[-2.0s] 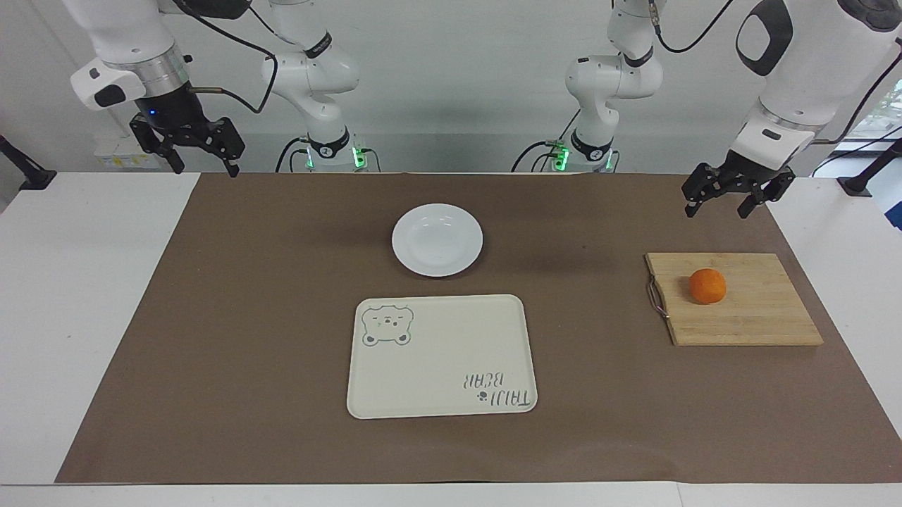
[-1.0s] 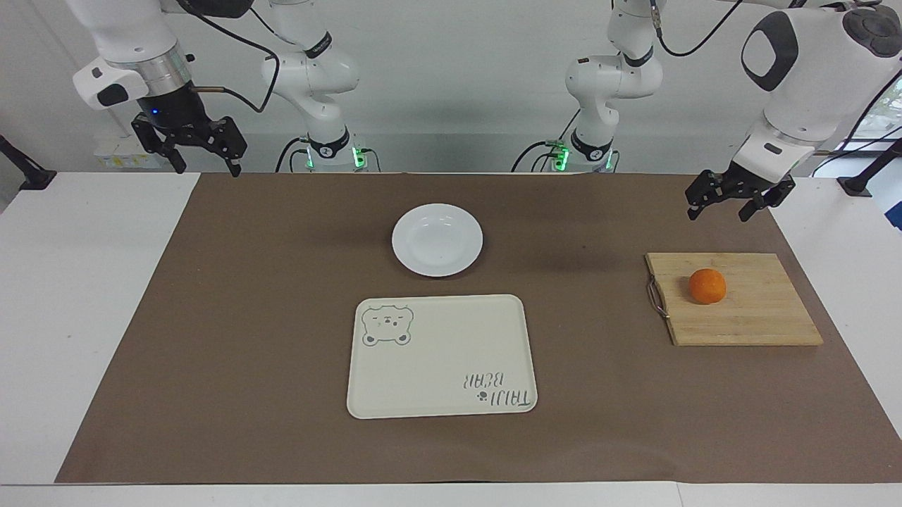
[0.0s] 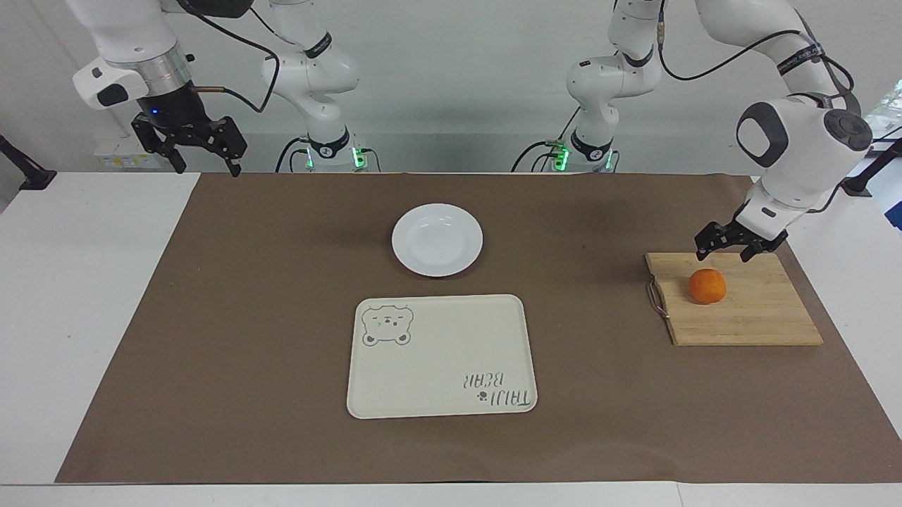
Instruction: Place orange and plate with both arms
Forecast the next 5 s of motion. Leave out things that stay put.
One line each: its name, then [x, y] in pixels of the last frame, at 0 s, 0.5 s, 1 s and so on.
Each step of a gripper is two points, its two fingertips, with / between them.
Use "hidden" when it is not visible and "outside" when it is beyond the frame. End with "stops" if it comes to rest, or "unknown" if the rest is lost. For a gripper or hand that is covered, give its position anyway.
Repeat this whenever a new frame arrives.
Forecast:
orange: [708, 286] [708, 286] [707, 287] [706, 287] [714, 275] [713, 238] [691, 226] [593, 217] [502, 227] [449, 240] [438, 249]
robot's left gripper: [702, 258]/[743, 258] [699, 281]/[737, 281] [690, 288]/[725, 288] [690, 290]/[718, 291] [695, 277]/[727, 278] [691, 236]/[726, 235] [671, 225]/[707, 224] [571, 217]/[606, 215] [481, 231]/[512, 226] [430, 245]/[458, 240] [422, 252]/[455, 245]

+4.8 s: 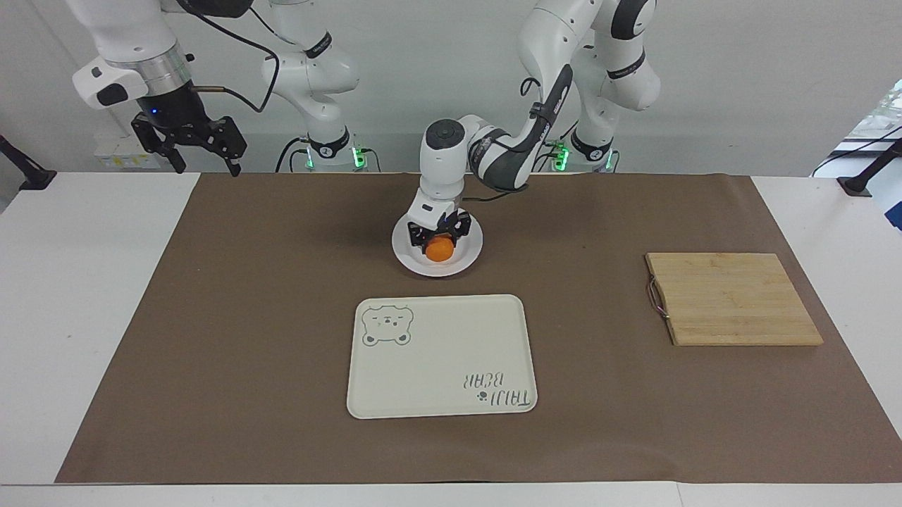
robot's left gripper: [423, 252]/[450, 246] [437, 248]/[473, 240] [518, 253]/[559, 246] [619, 254]/[665, 251] [686, 236]/[733, 236] [698, 200]/[746, 201] stops
robot's right gripper: [183, 169]/[234, 172] [183, 169]/[234, 172] [183, 169]/[234, 172] [183, 169]/[234, 172] [239, 183]/[287, 177] [332, 243]/[366, 229] [368, 265]/[397, 251] [362, 266]/[392, 253] [361, 266]/[391, 253] [365, 266]/[394, 253] [383, 276]/[406, 261]

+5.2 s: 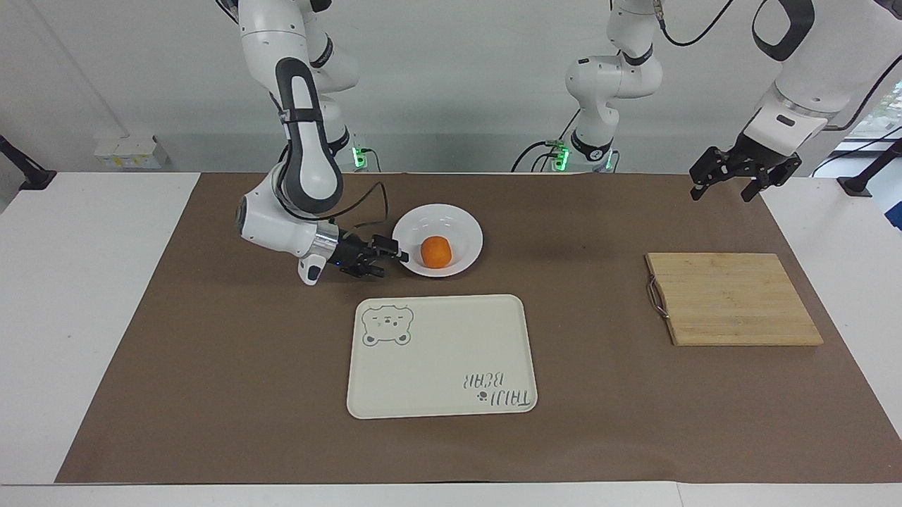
orange: [435, 252] [435, 252] [436, 252] [446, 251] [454, 257] [461, 273] [446, 303] [438, 330] [438, 339] [449, 392] [443, 390]
white plate: [437, 239] [437, 239] [437, 239] [444, 238] [452, 243] [461, 258] [462, 291] [464, 315] [467, 332] [468, 375] [461, 376]
robot's right gripper: [384, 273]/[406, 259] [392, 259]/[413, 245] [399, 255]/[418, 241] [407, 250]/[416, 245] [414, 250]/[415, 250] [422, 266]/[422, 265] [411, 300]/[412, 299] [414, 322]/[415, 321] [415, 331]/[416, 331] [417, 376]/[418, 376] [415, 382]/[416, 381]

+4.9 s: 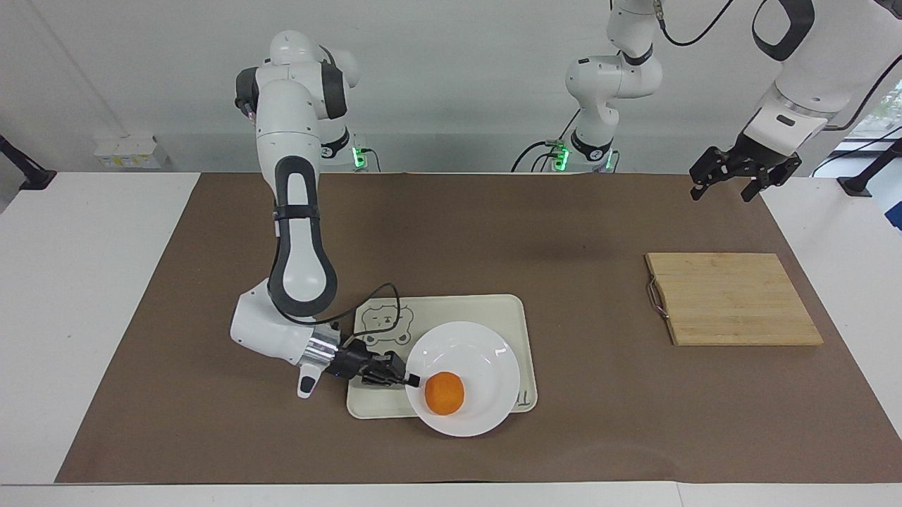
orange: [444, 393] [437, 366] [433, 346] stops
white plate: [462, 379] [454, 351] [447, 332] stops
robot's right gripper: [416, 383]/[417, 382] [410, 362]/[411, 361] [405, 345]/[406, 344] [374, 354]/[392, 340] [328, 352]/[362, 340] [273, 315]/[317, 315] [217, 261]/[262, 266] [191, 209]/[237, 214] [185, 170]/[234, 176] [198, 177]/[248, 181] [194, 170]/[244, 174]

